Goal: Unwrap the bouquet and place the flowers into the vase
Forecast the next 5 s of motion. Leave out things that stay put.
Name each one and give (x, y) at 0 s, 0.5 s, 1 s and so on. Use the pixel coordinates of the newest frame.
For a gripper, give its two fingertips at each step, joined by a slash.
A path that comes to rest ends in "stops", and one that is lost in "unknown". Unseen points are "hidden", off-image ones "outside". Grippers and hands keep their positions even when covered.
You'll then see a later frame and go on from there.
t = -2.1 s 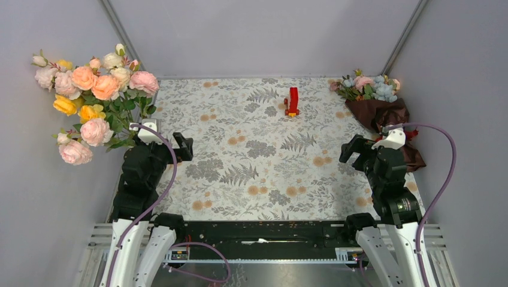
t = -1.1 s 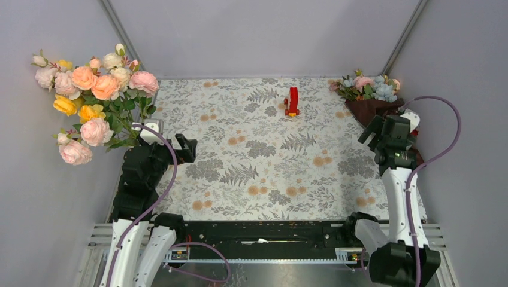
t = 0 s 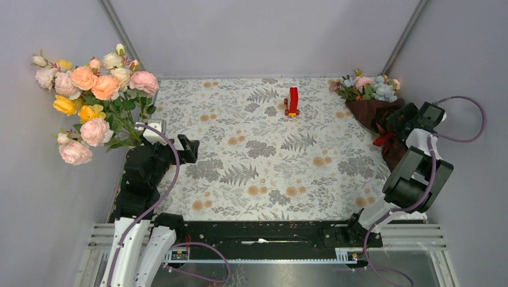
bouquet in brown wrapping: (380, 117) (380, 117) (379, 118) (370, 120) (364, 121) (363, 122) (362, 123) (354, 125) (345, 128) (336, 132) (327, 135)
red ribbon: (395, 139) (394, 139) (391, 140) (373, 141) (363, 142) (360, 142) (355, 142) (341, 144) (331, 147) (320, 150) (310, 152)
robot's right gripper: (390, 120)/(403, 136) (386, 122)/(399, 136) (384, 126)/(397, 140) (364, 132)/(378, 144) (351, 135)/(368, 145) (371, 138)/(388, 151) (363, 150)/(373, 160) (343, 153)/(349, 158) (318, 162)/(326, 166) (314, 168)/(325, 172) (318, 176)/(322, 177)

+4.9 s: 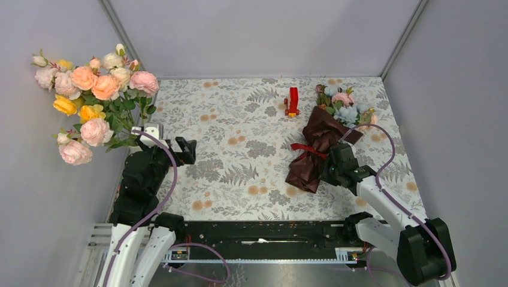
bouquet in brown wrapping: (328, 135) (319, 136) (311, 138) stops
red ribbon: (311, 152) (299, 153) (287, 155) (286, 155) (286, 155) (286, 155) (286, 155) (286, 155) (286, 155) (287, 156) (289, 158)
robot's left gripper: (170, 140)/(195, 140) (175, 140)/(200, 141) (184, 141)/(208, 144) (197, 142)/(216, 143) (231, 157)/(247, 158) (234, 160)/(250, 160) (234, 159)/(250, 160) (233, 158)/(249, 159) (233, 162)/(250, 163) (242, 169)/(256, 170) (261, 169)/(271, 172)
robot's right gripper: (318, 176)/(322, 178) (310, 177)/(310, 177) (282, 176)/(282, 176) (281, 169)/(295, 172) (307, 163)/(323, 169) (303, 170)/(312, 176) (304, 168)/(310, 173) (302, 169)/(306, 172) (303, 167)/(303, 167) (310, 170)/(310, 170) (313, 170)/(313, 170)

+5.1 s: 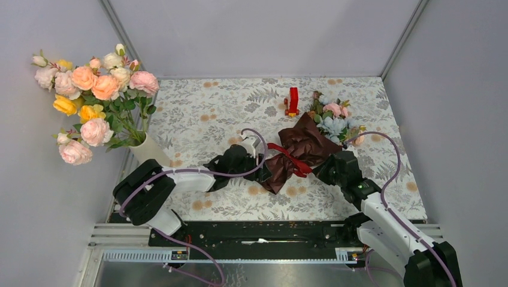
bouquet in brown wrapping: (311, 140) (319, 146) (322, 148) (322, 148) (322, 148) (323, 149) (325, 152) stops
red ribbon: (290, 159) (304, 166) (309, 170) (308, 170) (308, 170) (310, 170) (316, 175) stops
robot's left gripper: (262, 171)/(272, 174) (285, 186)/(293, 191) (290, 180)/(302, 192) (261, 156)/(276, 166) (267, 163)/(278, 170) (286, 177)/(295, 184) (295, 185)/(304, 192) (285, 156)/(296, 158) (293, 167)/(301, 166) (299, 169)/(306, 167) (309, 165)/(312, 164)
robot's right gripper: (313, 170)/(313, 170) (318, 165)/(318, 165) (325, 166)/(325, 166) (329, 167)/(329, 167) stops

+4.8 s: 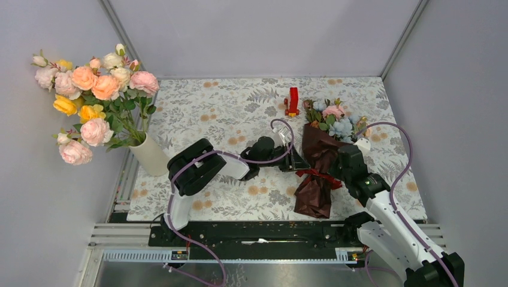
red ribbon: (319, 176) (320, 176) (320, 176) (319, 175) (319, 175) (316, 174) (313, 173) (311, 172) stops
robot's left gripper: (306, 167)/(310, 166) (310, 168)/(313, 168) (309, 170)/(310, 170) (309, 168)/(309, 168) (308, 164)/(308, 164) (304, 162)/(304, 162) (303, 162)/(303, 162) (309, 179)/(310, 180) (297, 176)/(308, 185) (283, 152)/(296, 157) (288, 168)/(295, 170)

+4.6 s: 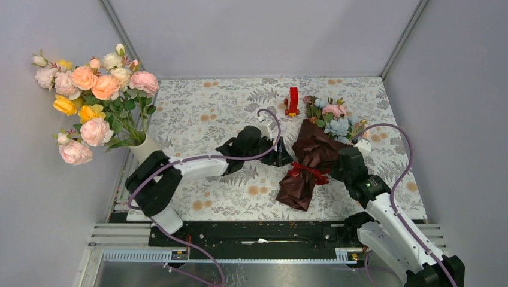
robot's left gripper: (282, 157)/(293, 160) (292, 174)/(298, 175) (301, 184)/(306, 186) (281, 156)/(294, 160) (282, 156)/(291, 159) (286, 159)/(292, 161) (292, 160)/(295, 161) (292, 161)/(293, 161) (291, 156)/(291, 156) (287, 152)/(288, 152) (287, 152)/(288, 152)
robot's right gripper: (333, 167)/(333, 167) (333, 167)/(333, 167) (333, 166)/(333, 166) (334, 165)/(334, 165) (334, 166)/(334, 166) (334, 166)/(334, 166) (334, 166)/(334, 166) (334, 167)/(334, 167) (336, 167)/(336, 167) (338, 169)/(338, 169) (320, 178)/(325, 180)

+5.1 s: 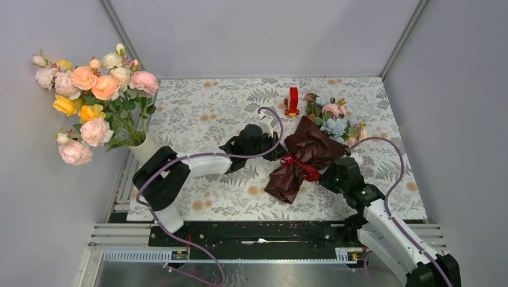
robot's left gripper: (287, 152)/(288, 152) (287, 152)/(288, 152) (288, 152)/(288, 152) (284, 152)/(284, 152) (277, 150)/(278, 150) (272, 148)/(273, 148) (263, 143)/(263, 143) (254, 140)/(254, 140) (250, 139)/(250, 139) (247, 138)/(247, 138) (244, 135)/(245, 135)
robot's right gripper: (319, 177)/(324, 180) (316, 175)/(323, 179) (314, 172)/(318, 175) (315, 172)/(315, 172) (323, 171)/(323, 171) (327, 174)/(327, 174) (332, 169)/(332, 169) (335, 167)/(335, 167) (341, 166)/(341, 166) (349, 165)/(349, 165) (357, 165)/(357, 165)

